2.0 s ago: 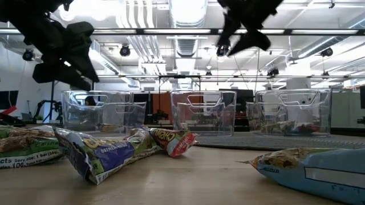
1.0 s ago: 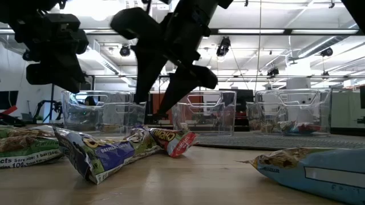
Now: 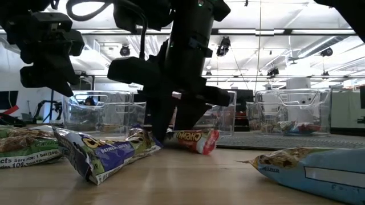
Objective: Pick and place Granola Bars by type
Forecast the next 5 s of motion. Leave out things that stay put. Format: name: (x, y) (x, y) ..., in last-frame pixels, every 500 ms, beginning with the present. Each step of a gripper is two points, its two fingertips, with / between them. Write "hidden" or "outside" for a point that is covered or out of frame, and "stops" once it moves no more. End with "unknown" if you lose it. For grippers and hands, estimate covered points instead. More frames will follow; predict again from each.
red Chewy granola bar: (192, 141) (192, 92) (216, 67) (261, 86) (279, 110) (282, 126) stops
tan and silver granola bar: (48, 134) (48, 134) (48, 134) (48, 134) (48, 134) (48, 134) (48, 134) (48, 134) (40, 126) (65, 68) (142, 52)
robot's left gripper: (72, 93)/(76, 83) (72, 93)/(76, 83) (73, 93)/(78, 84) (81, 91)/(87, 83) (75, 94)/(80, 88) (68, 105)/(60, 102) (72, 126)/(62, 123) (63, 136)/(46, 137) (45, 139)/(36, 137) (46, 69)/(44, 65) (154, 49)/(154, 47)
robot's right gripper: (160, 149)/(173, 149) (152, 102)/(154, 103) (211, 69)/(213, 69) (265, 88)/(267, 88) (277, 105)/(285, 104) (247, 79)/(258, 80) (246, 73)/(256, 74) (245, 79)/(255, 78) (245, 79)/(255, 78) (241, 77)/(251, 78) (230, 72)/(240, 74)

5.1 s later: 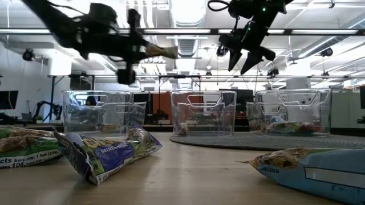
tan and silver granola bar: (159, 52) (173, 64) (188, 77) (194, 81) (202, 73) (208, 103) (209, 127) stops
robot's left gripper: (163, 53)/(163, 51) (195, 72)/(196, 70) (193, 84)/(196, 77) (193, 79)/(196, 71) (193, 78)/(196, 71) (194, 78)/(198, 72) (176, 56)/(179, 50) (136, 59)/(139, 56) (116, 71)/(119, 67) (112, 64)/(115, 59) (108, 59)/(109, 54)
robot's right gripper: (230, 71)/(240, 74) (231, 69)/(241, 72) (233, 69)/(243, 72) (233, 69)/(243, 71) (233, 69)/(243, 71) (234, 73)/(245, 75) (228, 69)/(238, 72) (214, 56)/(223, 62) (229, 38)/(240, 54) (246, 49)/(266, 75) (336, 71)/outside

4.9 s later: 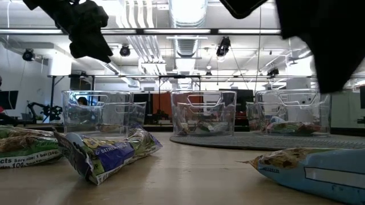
light blue granola bar: (314, 173) (313, 174) (311, 175) (275, 115) (238, 54) (221, 70) (209, 105) (202, 126) stops
robot's left gripper: (109, 60)/(111, 54) (105, 59)/(106, 53) (105, 58)/(106, 53) (105, 58)/(106, 52) (105, 59)/(106, 53) (104, 64)/(107, 58) (104, 70)/(109, 64) (105, 70)/(109, 64) (81, 74)/(80, 66) (70, 70)/(66, 63) (75, 72)/(72, 64)
robot's right gripper: (296, 50)/(326, 94) outside outside outside (255, 64)/(257, 64) (206, 65)/(207, 65) (206, 88)/(213, 92) (183, 60)/(192, 70) (184, 54)/(194, 66) (183, 47)/(196, 61) (184, 39)/(199, 54)

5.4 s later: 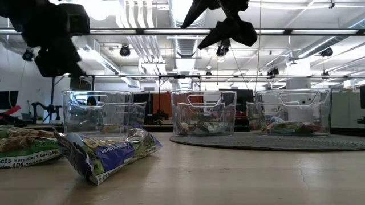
robot's left gripper: (81, 73)/(80, 62) (65, 104)/(62, 95) outside outside outside outside outside outside outside (79, 15)/(80, 11) (97, 7)/(97, 3)
robot's right gripper: (183, 31)/(197, 48) (193, 21)/(204, 37) (201, 31)/(212, 46) (202, 33)/(213, 47) (201, 36)/(213, 49) (204, 43)/(215, 54) (207, 50)/(218, 60) (207, 53)/(218, 62) (205, 52)/(216, 62) (193, 41)/(204, 54) (163, 4)/(169, 24)

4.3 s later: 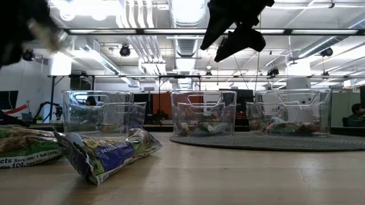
pale silver granola bar: (44, 35) (75, 15) hidden (148, 1) hidden hidden (171, 6) (173, 18) (179, 32) (197, 61) (201, 93)
robot's left gripper: (67, 43)/(69, 39) (88, 14)/(89, 10) outside outside outside outside (170, 2)/outside (170, 21)/(170, 17) (169, 35)/(171, 21) (152, 57)/(156, 43) (146, 48)/(149, 32)
robot's right gripper: (203, 51)/(214, 61) outside/(171, 21) (163, 3)/(169, 24) outside/(164, 10) outside outside/(161, 6) outside/(165, 18) (163, 15)/(166, 23) (169, 28)/(172, 34) (190, 63)/(194, 65) (195, 85)/(200, 88)

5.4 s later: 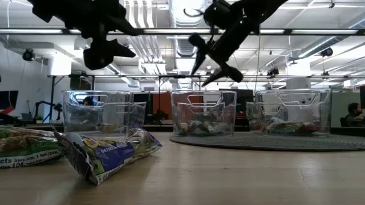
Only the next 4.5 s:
red and green granola bar: (20, 137) (20, 137) (20, 137) (20, 137) (20, 137) (20, 137) (20, 137) (21, 137) (38, 127) (48, 121)
robot's left gripper: (134, 54)/(136, 37) (83, 69)/(81, 49) (45, 85)/(37, 64) (47, 85)/(45, 64) (50, 85)/(48, 64) (79, 90)/(73, 76) (46, 114)/(25, 103) (35, 150)/(11, 146) (40, 151)/(26, 152) (108, 84)/(108, 82)
robot's right gripper: (190, 79)/(200, 86) (185, 43)/(194, 58) (199, 35)/(208, 52) outside/(184, 15) outside/(187, 18) (179, 6)/(188, 26) (182, 14)/(192, 32) (191, 34)/(200, 47) (194, 29)/(203, 41) (189, 21)/(196, 38)

